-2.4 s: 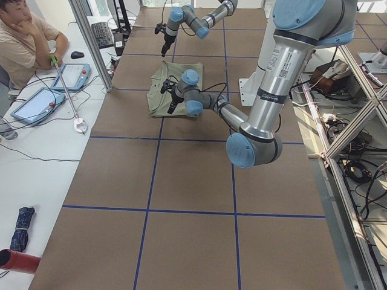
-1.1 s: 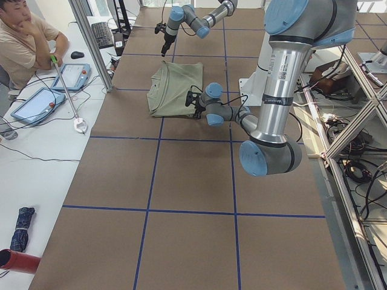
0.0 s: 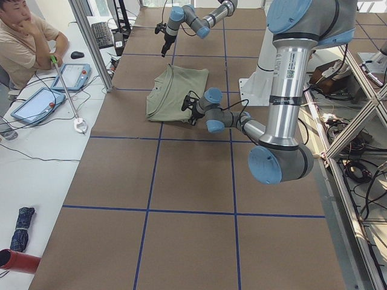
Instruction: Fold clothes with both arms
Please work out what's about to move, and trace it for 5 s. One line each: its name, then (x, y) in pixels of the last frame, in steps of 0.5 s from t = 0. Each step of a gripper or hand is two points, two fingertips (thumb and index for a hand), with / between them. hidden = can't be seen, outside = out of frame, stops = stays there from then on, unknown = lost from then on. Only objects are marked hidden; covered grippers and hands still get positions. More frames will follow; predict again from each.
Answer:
olive green shirt: (177, 94) (168, 98) (159, 103) (154, 105) stops
robot's left gripper: (181, 123)/(182, 122) (139, 123)/(139, 122) (120, 122)/(121, 121) (126, 118)/(133, 111) (129, 119)/(138, 109) (130, 120)/(139, 110) stops
robot's right gripper: (163, 57)/(168, 50) (164, 58)/(168, 51) (165, 59)/(170, 53) (165, 67)/(171, 62) (164, 79)/(171, 74) (169, 84)/(174, 80) (170, 85)/(174, 81) (171, 85)/(174, 82) (171, 85)/(174, 81) (172, 85)/(174, 82) (172, 82)/(173, 82)

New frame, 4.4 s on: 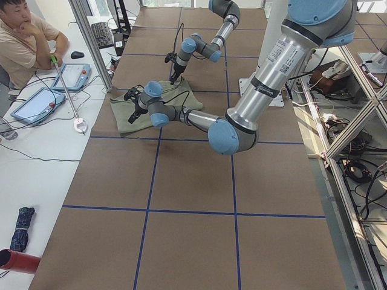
olive green shirt: (154, 105) (154, 105) (154, 105) (166, 98) (178, 91) stops
human hand on the left: (16, 31)/(14, 29) (18, 29)/(15, 27) (19, 28)/(16, 26) (18, 27)/(15, 26) (17, 27)/(14, 25) (26, 23)/(25, 19) (29, 21)/(30, 16) (29, 21)/(29, 16) (28, 21)/(29, 17) (31, 23)/(32, 19) (32, 23)/(33, 19)
robot's left gripper: (131, 122)/(141, 113) (131, 122)/(141, 113) (131, 122)/(141, 113) (132, 122)/(141, 112) (133, 121)/(142, 111) (134, 121)/(143, 111) (135, 121)/(144, 111) (137, 121)/(145, 111) stops
robot's right gripper: (172, 85)/(174, 82) (172, 83)/(172, 82) (177, 78)/(177, 78) (196, 73)/(196, 73) (204, 72)/(205, 71) (206, 75)/(207, 70) (209, 80)/(208, 71) (210, 82)/(208, 76) (210, 81)/(209, 78) (208, 78)/(208, 78) (210, 71)/(210, 71)

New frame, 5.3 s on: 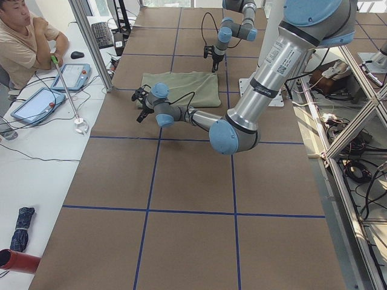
robot's left gripper: (140, 121)/(148, 111) (143, 117)/(150, 106) (169, 111)/(174, 99) (198, 108)/(200, 95) (214, 108)/(212, 98) (218, 107)/(215, 98) (220, 107)/(217, 98) (219, 105)/(218, 100) (218, 101)/(218, 101) stops
robot's right gripper: (213, 72)/(213, 72) (210, 75)/(211, 69) (208, 69)/(210, 64) (205, 64)/(209, 62) (205, 64)/(208, 61) (205, 64)/(208, 62) (205, 64)/(208, 62) (205, 64)/(208, 62) (204, 66)/(209, 63) (206, 74)/(211, 71) (210, 79)/(215, 75)

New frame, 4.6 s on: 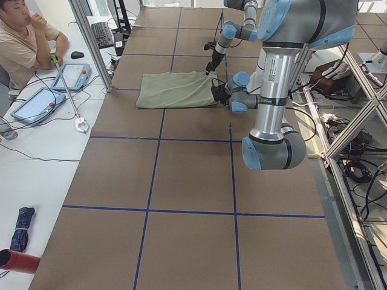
olive green shirt: (178, 91) (178, 91) (178, 91) (178, 91) (178, 91) (185, 89) (194, 87) (198, 87) (194, 88) (191, 90) (189, 91)
robot's left gripper: (218, 100)/(218, 100) (218, 100)/(218, 100) (218, 100)/(218, 100) (218, 100)/(218, 100) (218, 100)/(218, 100) (219, 94)/(219, 94) (229, 71)/(229, 70) (225, 72)/(225, 71) (198, 83)/(198, 83) (181, 90)/(181, 90) (175, 94)/(175, 94)
robot's right gripper: (206, 75)/(212, 71) (210, 79)/(215, 75) (210, 80)/(215, 76) (211, 81)/(214, 78) (212, 80)/(212, 80) (213, 75)/(213, 75) (222, 57)/(222, 57) (218, 56)/(218, 56) (198, 64)/(199, 64) (186, 70)/(187, 70) (180, 75)/(180, 75)

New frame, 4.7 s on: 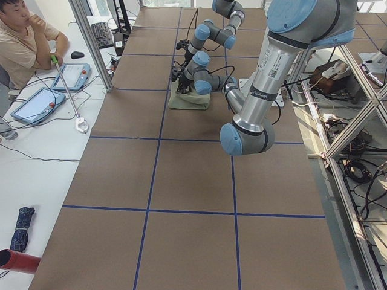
human hand on the left: (28, 22)/(27, 18) (28, 22)/(27, 18) (28, 22)/(27, 18) (28, 22)/(27, 18) (28, 22)/(27, 18) (28, 22)/(28, 18) (28, 22)/(28, 17) (25, 22)/(27, 16) (22, 22)/(27, 14) (20, 22)/(26, 13) (18, 21)/(25, 13)
robot's left gripper: (178, 92)/(178, 91) (174, 96)/(174, 96) (173, 98)/(174, 93) (174, 99)/(177, 87) (175, 98)/(178, 86) (174, 98)/(178, 86) (175, 98)/(178, 86) (175, 100)/(179, 88) (174, 105)/(177, 94) (166, 109)/(169, 99) (146, 115)/(151, 106)
robot's right gripper: (183, 73)/(183, 73) (179, 75)/(179, 75) (176, 76)/(179, 73) (180, 79)/(185, 72) (188, 84)/(192, 76) (182, 83)/(185, 73) (166, 73)/(170, 64) (158, 67)/(162, 59) stops

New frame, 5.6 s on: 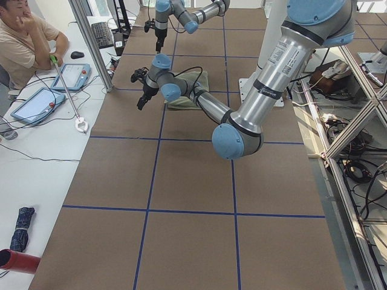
human hand on the left: (17, 21)/(25, 13) (23, 22)/(29, 15) (29, 22)/(34, 16) (35, 22)/(38, 16) (35, 20)/(41, 12) (38, 20)/(46, 13) (42, 21)/(51, 17) stops
robot's left gripper: (139, 108)/(149, 99) (129, 122)/(144, 113) (141, 165)/(156, 151) (160, 186)/(172, 168) (174, 187)/(184, 169) (180, 194)/(189, 174) (193, 208)/(200, 187) stops
robot's right gripper: (160, 51)/(162, 43) (171, 18)/(170, 11) (194, 6)/(193, 1) (203, 7)/(203, 2) stops

